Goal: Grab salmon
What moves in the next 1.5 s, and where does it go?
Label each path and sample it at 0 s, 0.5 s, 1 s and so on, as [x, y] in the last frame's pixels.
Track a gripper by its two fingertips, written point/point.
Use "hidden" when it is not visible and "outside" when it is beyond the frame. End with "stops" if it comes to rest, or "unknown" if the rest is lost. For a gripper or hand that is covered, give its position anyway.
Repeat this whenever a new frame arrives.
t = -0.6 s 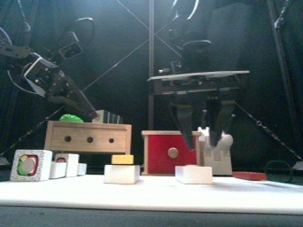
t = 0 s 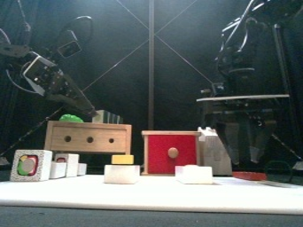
right gripper: [236, 164]/[254, 163] [235, 171]/[254, 170] [235, 174]/[253, 173] [235, 174]/[253, 173]

